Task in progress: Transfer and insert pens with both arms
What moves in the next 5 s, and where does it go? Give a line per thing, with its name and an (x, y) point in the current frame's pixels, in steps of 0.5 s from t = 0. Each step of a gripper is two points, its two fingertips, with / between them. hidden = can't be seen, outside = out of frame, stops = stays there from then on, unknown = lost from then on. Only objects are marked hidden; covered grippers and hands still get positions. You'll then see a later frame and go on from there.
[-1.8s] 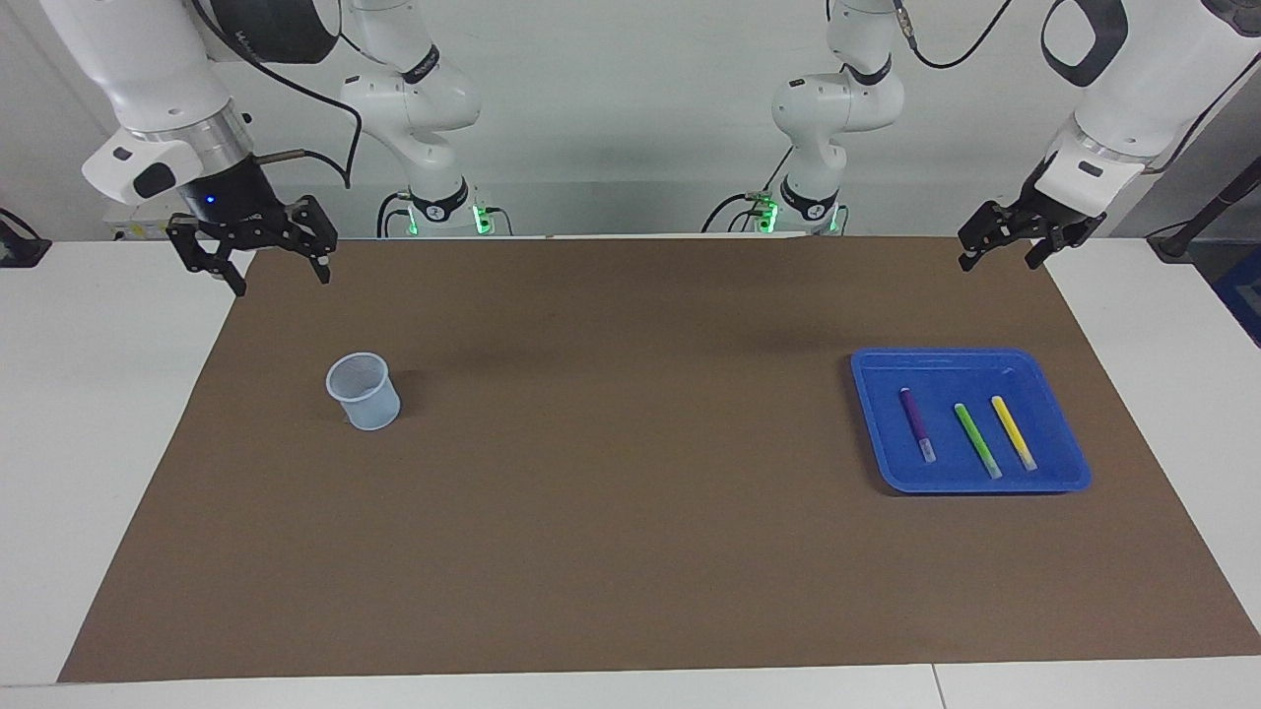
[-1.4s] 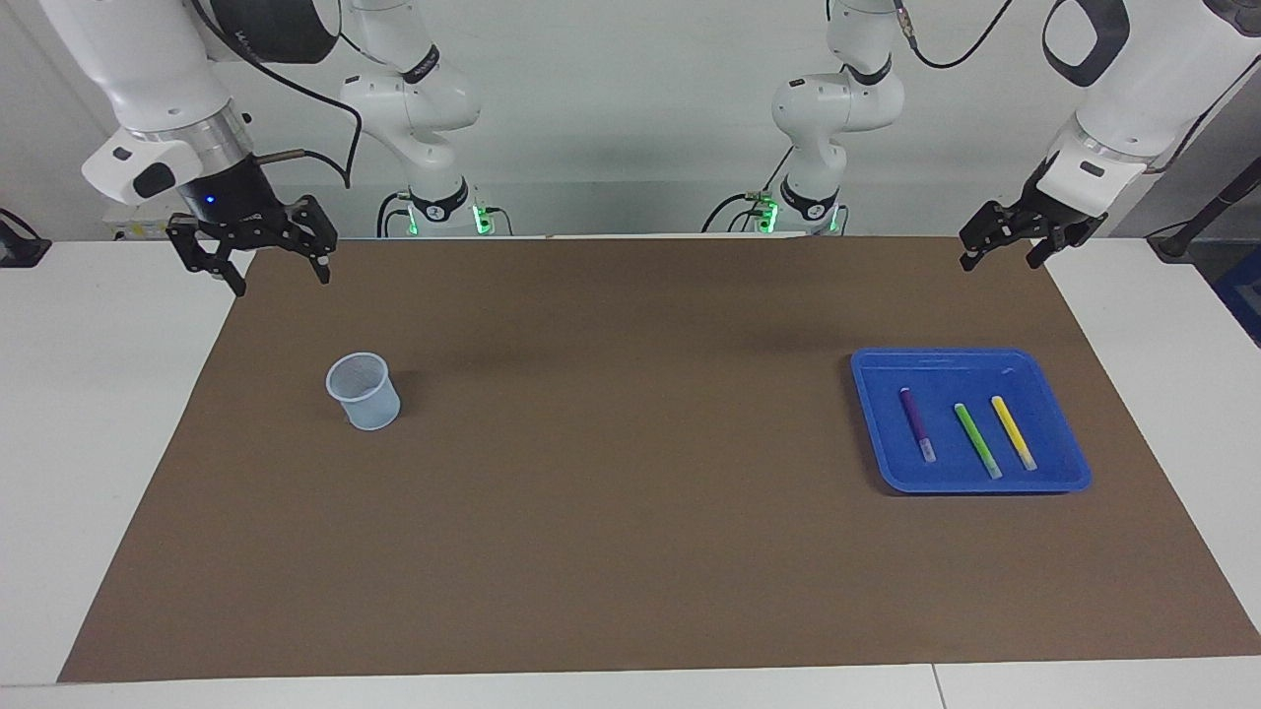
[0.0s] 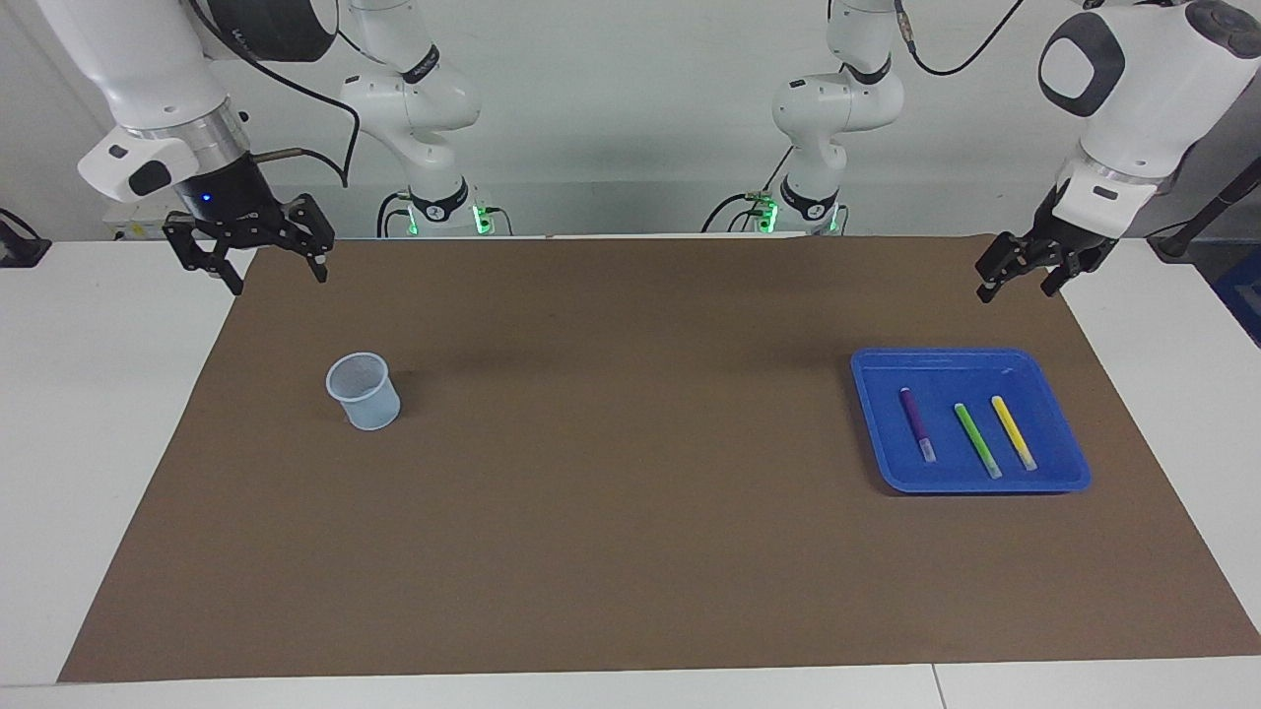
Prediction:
purple pen: (916, 423) (916, 423) (916, 423) (916, 423) (915, 424) (912, 426) (911, 426) (918, 418) (921, 396) (885, 370) (817, 351)
robot's left gripper: (988, 297)/(1047, 291) (963, 367)/(1017, 358) (934, 407)/(982, 396) (910, 432)/(957, 420) (897, 437)/(942, 426) (894, 436)/(929, 428) (904, 435)/(913, 433) (915, 428)/(924, 426) (931, 403)/(940, 399) (885, 377)/(891, 371) (807, 361)/(810, 353)
robot's right gripper: (241, 290)/(319, 279) (240, 290)/(319, 278) (242, 289)/(320, 278) (296, 298)/(365, 280) (361, 297)/(424, 275) (399, 299)/(460, 273) (412, 301)/(473, 274) (412, 301)/(473, 274) (412, 301)/(473, 274) (440, 301)/(496, 269) (502, 310)/(554, 275)

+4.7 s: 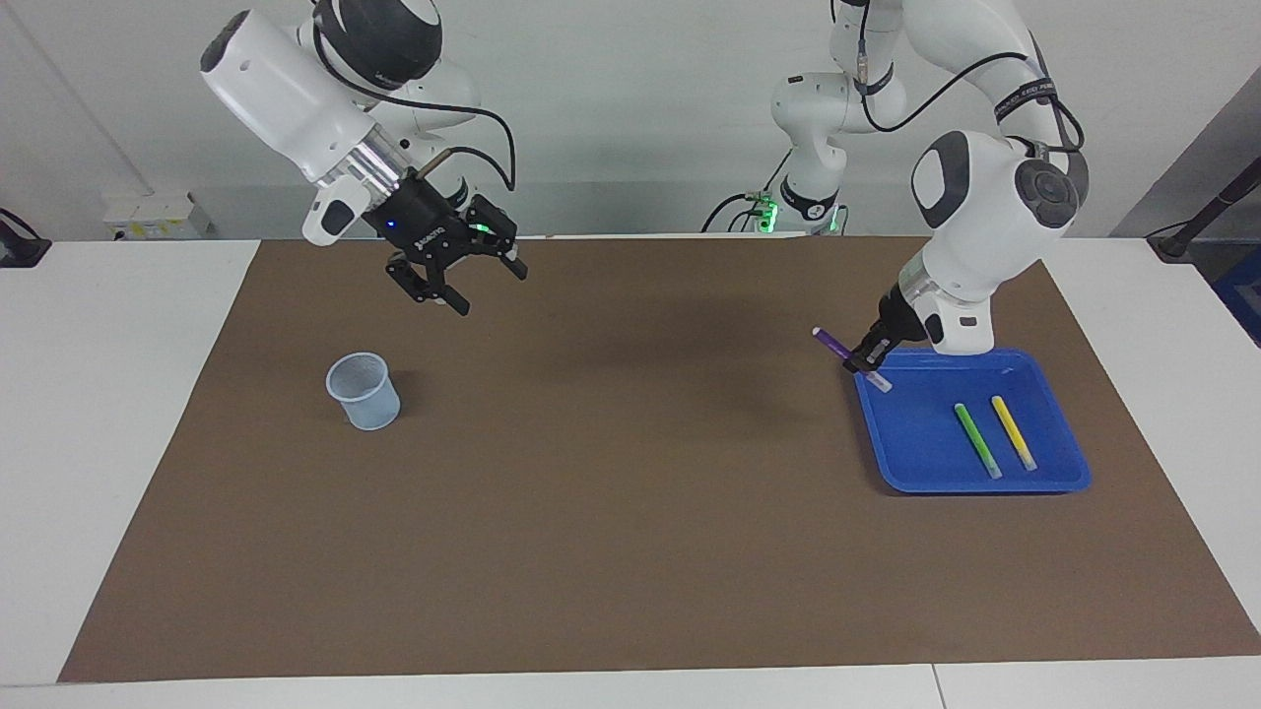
purple pen: (851, 358) (783, 344) (728, 343) (684, 341) (662, 338) (650, 337) (649, 337) (648, 337) (648, 339) (646, 339) (631, 343)
robot's left gripper: (846, 368)/(851, 361) (784, 355)/(786, 346) (731, 358)/(731, 348) (683, 351)/(682, 342) (665, 349)/(665, 340) (652, 349)/(651, 340) stops
robot's right gripper: (472, 311)/(526, 278) (522, 311)/(572, 276) (568, 328)/(615, 295) (603, 338)/(646, 310) (611, 335)/(653, 308) (621, 332)/(656, 309) (613, 343)/(649, 320) (621, 343)/(642, 329) (625, 342)/(641, 331) (628, 340)/(640, 333) (617, 344)/(628, 337)

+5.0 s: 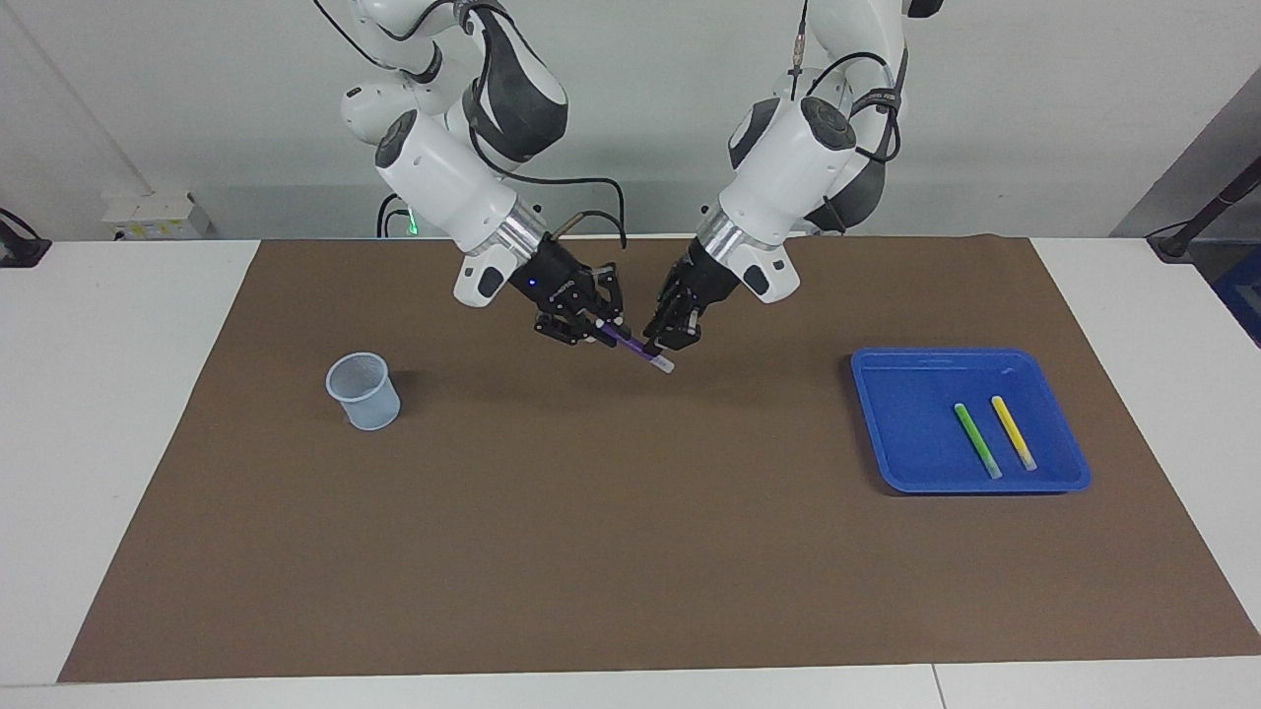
purple pen: (630, 343) (577, 367) (499, 392) (421, 402) (374, 381) (347, 371) (345, 360) (354, 361) (365, 370) (366, 377) (365, 384)
robot's left gripper: (650, 354)/(649, 339) (671, 368)/(665, 322) (726, 386)/(709, 339) (782, 399)/(761, 351) (834, 379)/(832, 336) (902, 366)/(918, 331) (965, 358)/(999, 332) (984, 369)/(1029, 351) (978, 403)/(1025, 390) (959, 431)/(1007, 421) (957, 438)/(1004, 429)
robot's right gripper: (616, 345)/(627, 338) (568, 364)/(580, 357) (484, 391)/(498, 386) (402, 402)/(418, 397) (362, 377)/(377, 372) (330, 370)/(345, 365) (331, 360)/(345, 354) (341, 359)/(354, 353) (350, 364)/(363, 358) stops

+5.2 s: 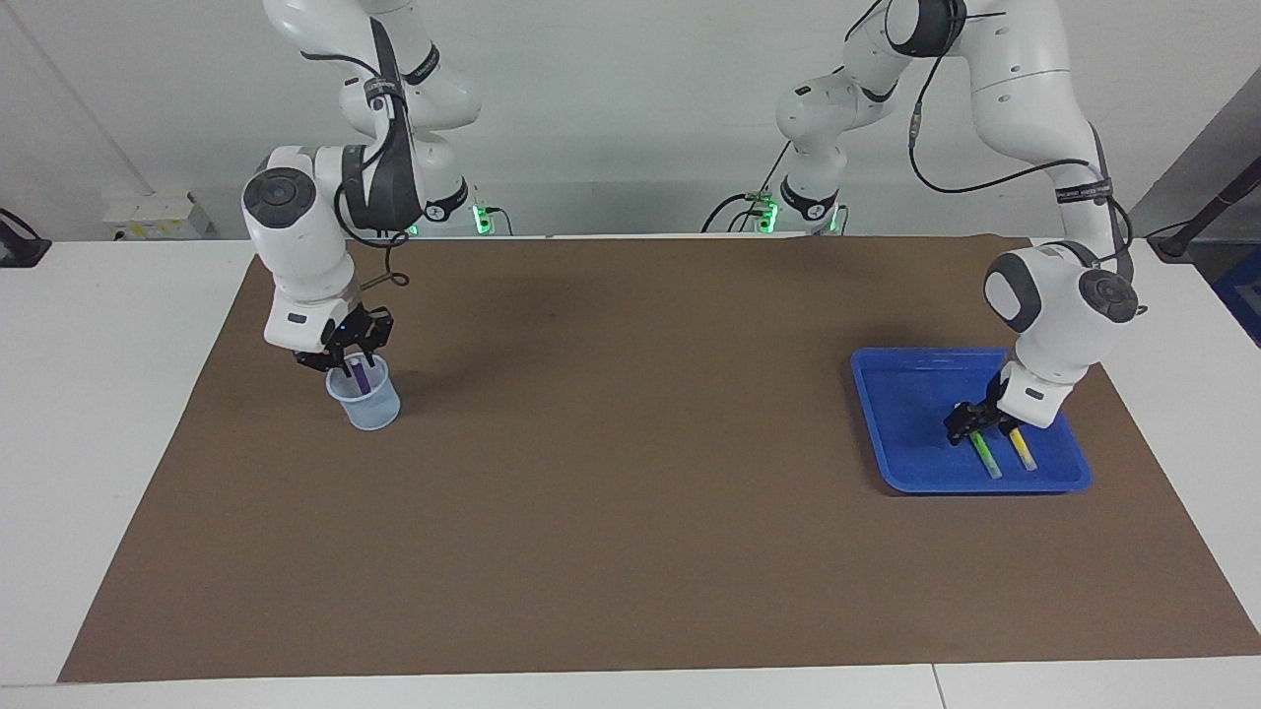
green pen: (977, 439) (977, 439) (973, 441) (971, 437) (976, 419) (935, 404) (882, 389) (814, 374) (738, 361) (677, 354) (626, 339)
robot's left gripper: (955, 443)/(1002, 433) (952, 446)/(993, 437) (965, 443)/(978, 440) (964, 438)/(973, 436) (971, 421)/(978, 418) (955, 394)/(961, 390) (875, 394)/(880, 388) (807, 378)/(811, 372) (731, 369)/(732, 362) (673, 361)/(673, 353) (622, 348)/(622, 340)
robot's right gripper: (348, 374)/(368, 365) (340, 376)/(375, 360) (331, 375)/(368, 360) (304, 362)/(359, 341) (290, 343)/(350, 322) (284, 319)/(351, 295) (291, 302)/(360, 280) (316, 290)/(383, 268) (365, 283)/(426, 259) (437, 276)/(494, 247) (476, 288)/(530, 257)

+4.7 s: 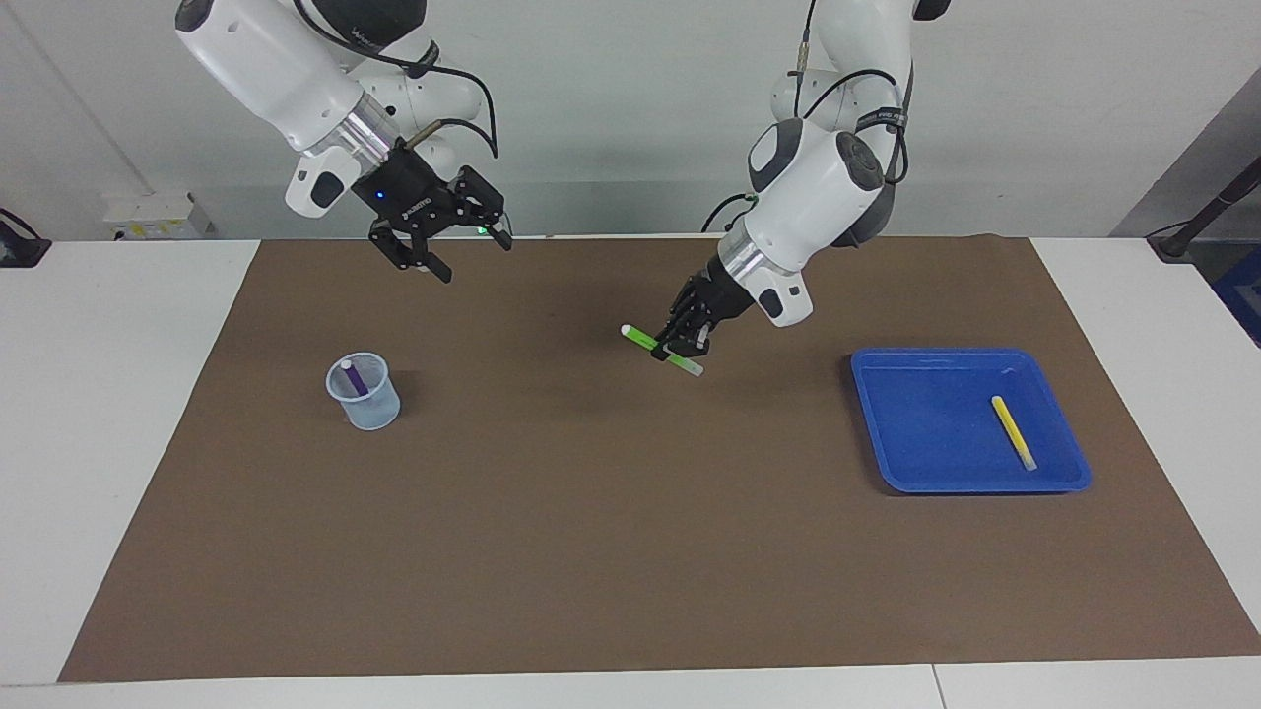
green pen: (662, 351) (608, 332) (586, 315) (567, 302) (568, 304) (570, 307) (570, 309) (562, 311) (542, 319) (490, 340) (433, 354)
robot's left gripper: (656, 357)/(656, 349) (603, 341)/(603, 333) (583, 328)/(582, 320) (563, 308)/(563, 300) (563, 309)/(562, 302) (566, 314)/(565, 307) (566, 316)/(564, 308) (566, 316)/(565, 308) (580, 313)/(574, 282) (667, 339)/(651, 301) (800, 382)/(760, 336)
robot's right gripper: (452, 278)/(508, 248) (492, 294)/(545, 263) (510, 302)/(560, 274) (522, 315)/(572, 288) (520, 316)/(569, 287) (526, 315)/(567, 292) (545, 308)/(561, 299) (549, 307)/(561, 300) (523, 316)/(536, 309) (471, 335)/(485, 329) (415, 347)/(430, 342)

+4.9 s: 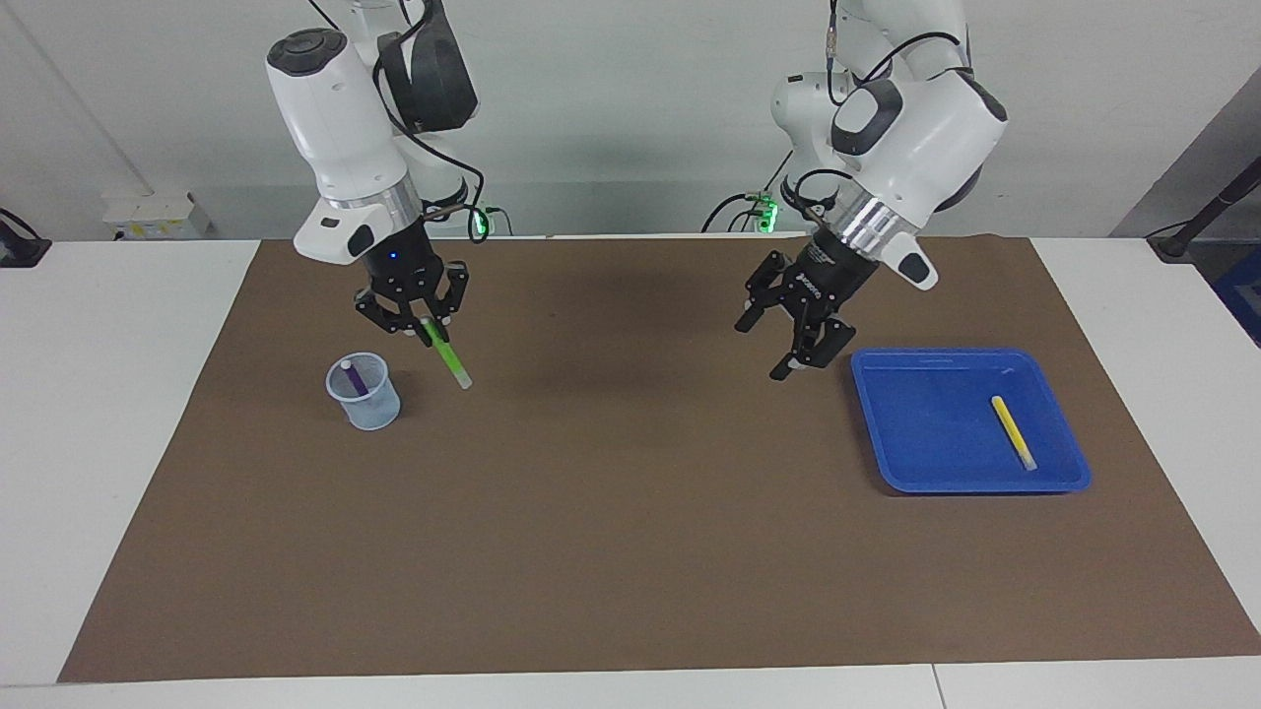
green pen: (445, 353) (392, 357) (367, 360) (356, 362) (356, 366) (355, 365) (359, 368) (364, 374) (361, 383) stops
robot's left gripper: (777, 376)/(743, 332) (865, 396)/(814, 348) (933, 396)/(882, 352) (976, 376)/(957, 337) (993, 364)/(1022, 337) (1000, 397)/(1048, 381) (995, 445)/(1045, 434) (1006, 454)/(1054, 442) (994, 451)/(1041, 440) (1003, 450)/(1025, 444) (1006, 448)/(1014, 446)
robot's right gripper: (429, 345)/(444, 340) (371, 350)/(387, 346) (352, 354)/(367, 350) (341, 356)/(356, 352) (340, 359)/(355, 355) (340, 358)/(354, 354) (342, 357)/(356, 353) (352, 369)/(365, 364) (350, 375)/(362, 371) (331, 378)/(377, 362) (321, 375)/(380, 356)

